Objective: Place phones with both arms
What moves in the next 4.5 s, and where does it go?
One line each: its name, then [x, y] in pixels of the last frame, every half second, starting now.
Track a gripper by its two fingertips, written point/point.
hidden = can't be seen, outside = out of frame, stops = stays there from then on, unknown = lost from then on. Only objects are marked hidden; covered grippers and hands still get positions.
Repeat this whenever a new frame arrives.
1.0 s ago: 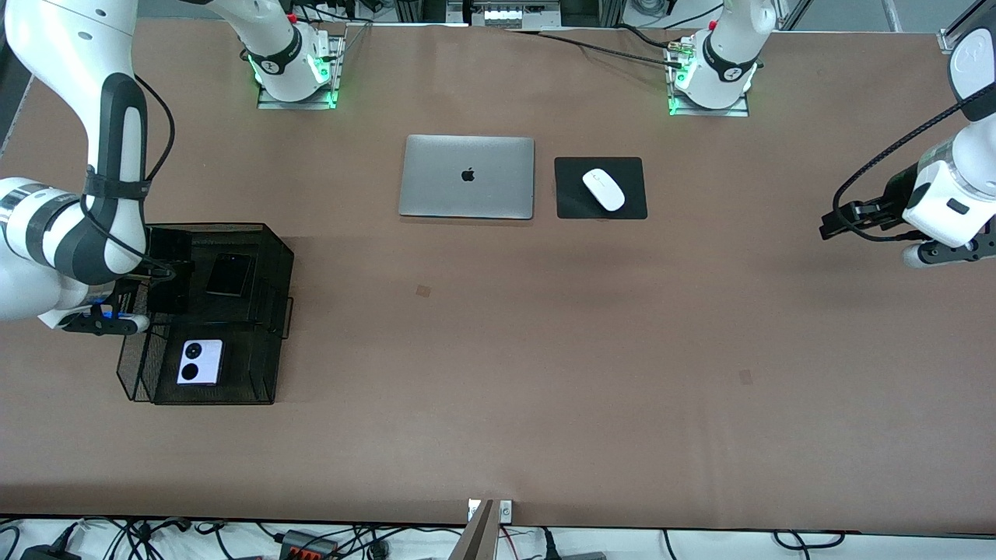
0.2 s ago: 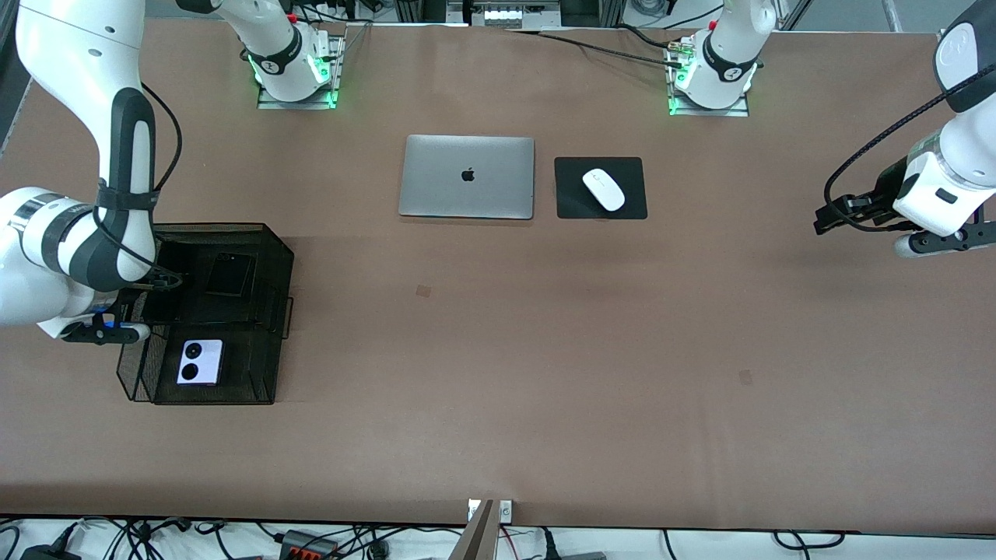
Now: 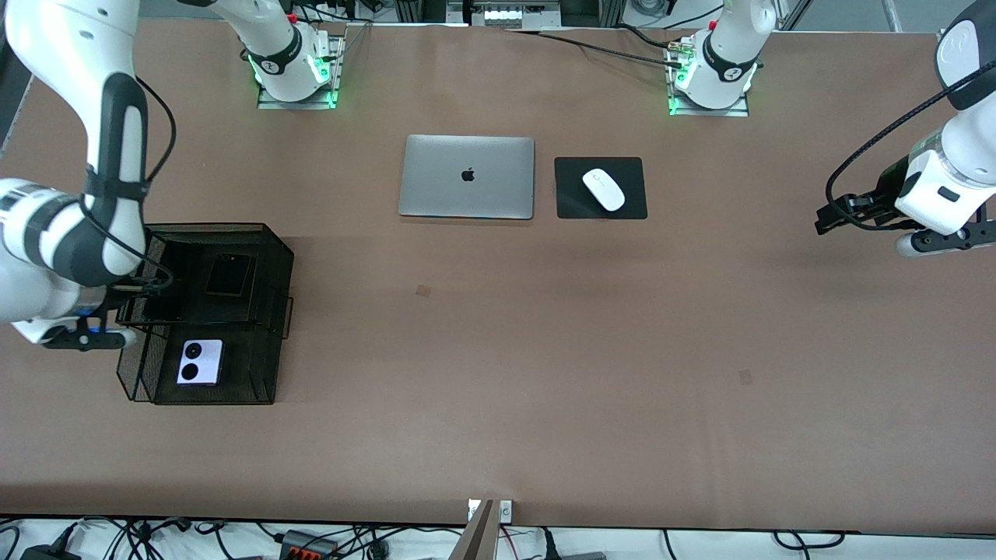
robot's right gripper: [135, 286]/[182, 286] [119, 299]/[169, 297] [108, 307]/[161, 304] [136, 309]/[189, 309] [67, 286]/[126, 286] [68, 254]/[128, 254] [87, 218]/[145, 218] stops

